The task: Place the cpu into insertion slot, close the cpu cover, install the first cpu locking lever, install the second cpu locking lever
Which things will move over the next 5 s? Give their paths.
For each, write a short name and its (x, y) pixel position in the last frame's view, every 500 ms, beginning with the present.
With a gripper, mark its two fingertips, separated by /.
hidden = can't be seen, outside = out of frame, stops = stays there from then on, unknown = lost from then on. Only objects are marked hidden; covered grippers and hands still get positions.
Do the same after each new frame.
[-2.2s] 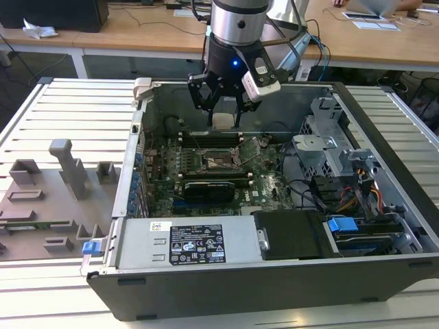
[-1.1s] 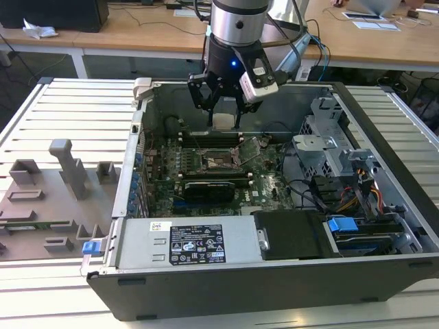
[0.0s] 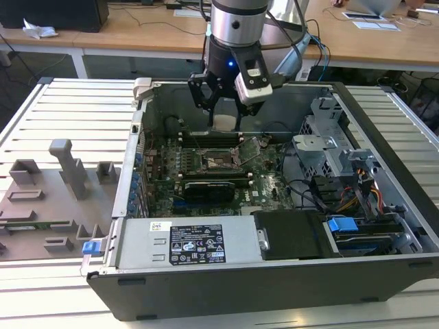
gripper: (235, 128)/(213, 125) (236, 129)/(214, 125) (236, 131)/(214, 126) (236, 132)/(214, 126) (236, 133)/(215, 127) (236, 134)/(215, 127) (236, 135)/(216, 127) (236, 136)/(216, 128) stops

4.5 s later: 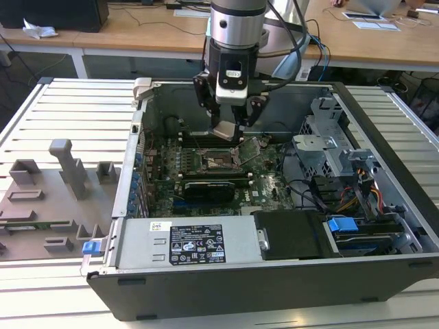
gripper: (236, 138)/(217, 129) (236, 139)/(217, 130) (235, 140)/(217, 130) (235, 141)/(217, 131) (235, 142)/(218, 131) (234, 143)/(218, 132) (234, 143)/(218, 133) (234, 144)/(218, 133) stops

